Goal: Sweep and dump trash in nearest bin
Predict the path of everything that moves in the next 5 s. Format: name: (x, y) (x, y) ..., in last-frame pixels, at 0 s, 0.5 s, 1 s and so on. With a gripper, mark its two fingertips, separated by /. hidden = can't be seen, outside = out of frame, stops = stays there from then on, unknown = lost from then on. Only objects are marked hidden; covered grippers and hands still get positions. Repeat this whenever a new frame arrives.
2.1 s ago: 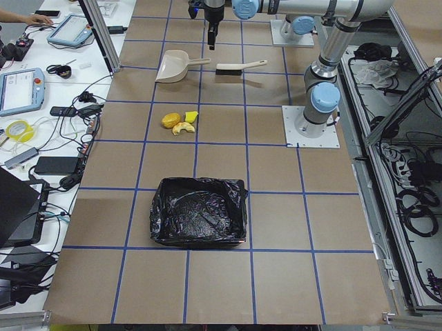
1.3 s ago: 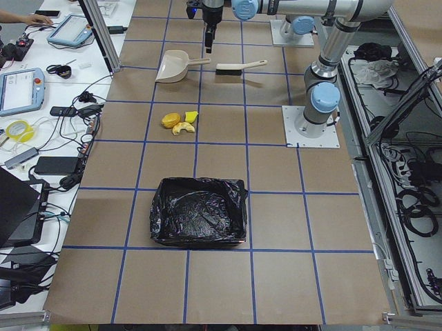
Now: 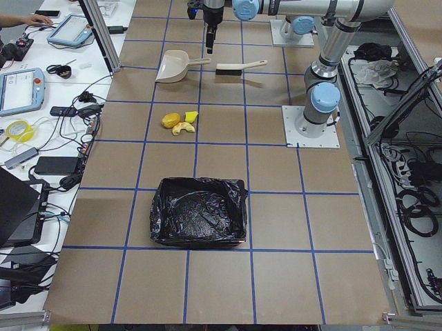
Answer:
robot's left gripper: (210, 54)/(213, 41) (210, 54)/(213, 41) (209, 54)/(212, 41) (192, 57)/(195, 44) (177, 65)/(181, 52) (181, 65)/(184, 52) (192, 69)/(195, 57) (198, 70)/(201, 59) (200, 69)/(201, 60) (200, 69)/(201, 61) (201, 68)/(201, 64)
robot's right gripper: outside outside outside (224, 2)/outside (235, 18)/(236, 8) (248, 36)/(247, 26) (251, 56)/(250, 45) (254, 66)/(253, 55) (256, 71)/(255, 60) (257, 72)/(256, 62) (256, 71)/(256, 65)

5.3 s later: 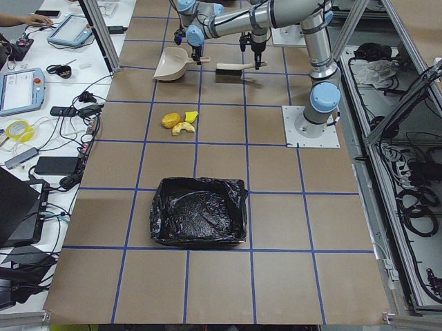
beige dustpan: (175, 63) (173, 60) (172, 67) (173, 82) (173, 97) (175, 115) (176, 132) (177, 149) stops
beige brush with black bristles: (235, 68) (232, 67) (228, 60) (222, 48) (216, 40) (207, 50) (199, 59) (191, 69) (193, 82) (192, 93) (192, 102)
robot's left gripper: (200, 66)/(200, 61) (194, 66)/(197, 62) (193, 74)/(197, 69) (190, 92)/(195, 88) (187, 115)/(194, 112) (182, 140)/(190, 139) (171, 159)/(179, 159) (168, 167)/(176, 167) (168, 169)/(176, 169) stops
robot's right gripper: (256, 70)/(256, 66) (255, 69)/(255, 66) (250, 65)/(250, 61) (241, 58)/(242, 55) (231, 55)/(231, 52) (223, 61)/(223, 58) (215, 65)/(216, 62) (213, 73)/(214, 70) (215, 84)/(216, 81) (214, 95)/(215, 92) (213, 106)/(214, 103)

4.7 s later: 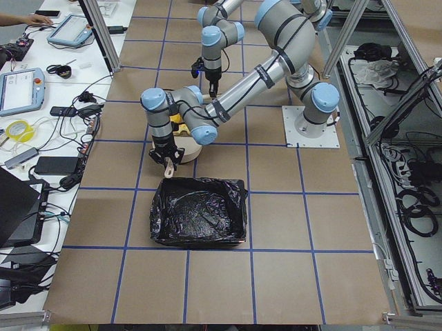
beige brush with black bristles: (192, 99) (191, 105) (192, 112) (193, 121) (192, 123) (189, 118) (186, 113) (180, 109) (172, 107) (175, 112) (184, 121)
pale crescent croissant: (183, 128) (183, 129) (184, 133) (185, 140) (185, 146) (183, 149) (182, 151) stops
robot's right gripper: (214, 101)/(214, 97) (213, 110)/(214, 107) (214, 121)/(215, 117) (215, 126)/(216, 123) (217, 134)/(218, 131) (220, 135)/(221, 133) (212, 123)/(213, 121) (198, 112)/(199, 110) (189, 108)/(190, 106) (194, 117)/(194, 115) (209, 129)/(210, 126)

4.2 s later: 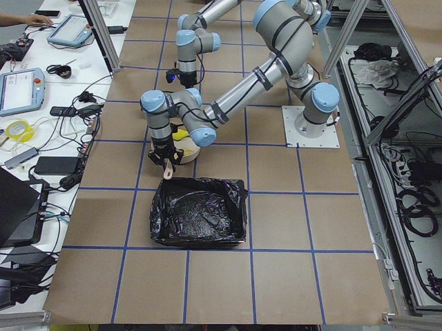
beige dustpan: (175, 152) (175, 152) (175, 152) (175, 152) (174, 150) (173, 148) (172, 146) (175, 145) (179, 144) (183, 147) (188, 182)
beige brush with black bristles: (169, 106) (178, 115) (187, 124) (196, 133) (197, 117) (196, 99) (196, 81) (205, 74) (214, 68) (224, 63) (228, 65)
orange oval bread roll: hidden hidden hidden hidden hidden hidden (159, 139) (161, 138) (164, 137) (166, 139) (169, 175)
pale crescent croissant: (182, 152) (182, 152) (182, 152) (182, 152) (180, 150) (179, 148) (177, 146) (182, 146) (187, 146) (193, 150) (199, 185)
yellow sponge piece: (181, 134) (182, 137) (184, 140) (185, 143) (183, 142) (182, 140) (180, 137) (183, 137) (188, 137) (192, 137) hidden
robot's left gripper: (167, 172)/(175, 171) (167, 172)/(175, 171) (167, 172)/(175, 171) (167, 172)/(175, 171) (167, 172)/(175, 171) (167, 171)/(175, 171) (166, 167)/(174, 166) (165, 160)/(173, 160) (169, 156)/(177, 155) (183, 177)/(192, 176) (188, 216)/(198, 215)
robot's right gripper: (189, 111)/(190, 109) (199, 121)/(199, 119) (214, 132)/(214, 129) (220, 138)/(221, 135) (210, 125)/(210, 123) (207, 109)/(207, 107) (218, 83)/(218, 80) (230, 71)/(230, 68) (237, 63)/(237, 60) (245, 64)/(245, 61) (251, 65)/(251, 62)

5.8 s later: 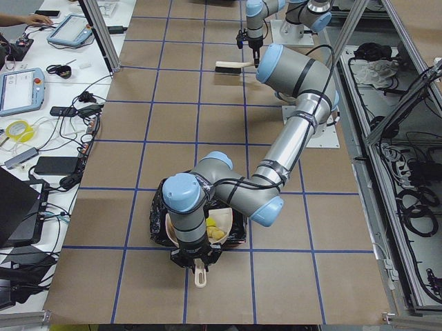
beige dustpan: (199, 232) (203, 228) (202, 228) (198, 227) (177, 191) (155, 152) (137, 117) (139, 102) (142, 87) (147, 76) (159, 70)
orange oval bread roll: (180, 228) (194, 205) (195, 201) (195, 195) stops
pale crescent croissant: (212, 233) (208, 221) (203, 212) (198, 207) stops
yellow sponge piece: (208, 223) (203, 213) hidden hidden hidden hidden (197, 232) stops
robot's left gripper: (196, 271)/(207, 269) (196, 258)/(206, 256) (198, 256)/(209, 253) (190, 253)/(202, 250) (171, 222)/(182, 220) (158, 167)/(169, 165) (160, 128)/(168, 125) (166, 97)/(170, 92) (170, 85)/(172, 80) (173, 80)/(175, 75) (182, 72)/(184, 67)
robot's right gripper: (256, 68)/(256, 65) (257, 69)/(257, 66) (257, 69)/(257, 66) (257, 69)/(257, 66) (257, 69)/(256, 66) (255, 68)/(255, 65) (254, 67)/(254, 64) (254, 68)/(254, 63) (249, 65)/(249, 57) (242, 53)/(240, 43) (229, 33)/(228, 24)

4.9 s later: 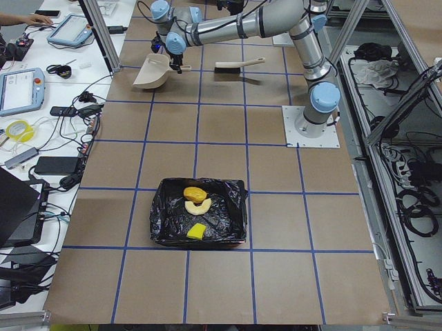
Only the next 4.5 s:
beige dustpan: (156, 71) (165, 65) (170, 66) (173, 67) (174, 66) stops
robot's left gripper: (180, 74)/(182, 70) (188, 67)/(190, 63) (194, 66)/(195, 62) (196, 66)/(196, 62) (198, 64)/(199, 60) (199, 63)/(200, 59) (196, 61)/(198, 51) (196, 51)/(197, 39) (215, 37)/(215, 25) (231, 46)/(231, 33)
robot's right gripper: (233, 39)/(232, 29) (218, 16)/(218, 7) outside outside outside outside outside outside outside outside

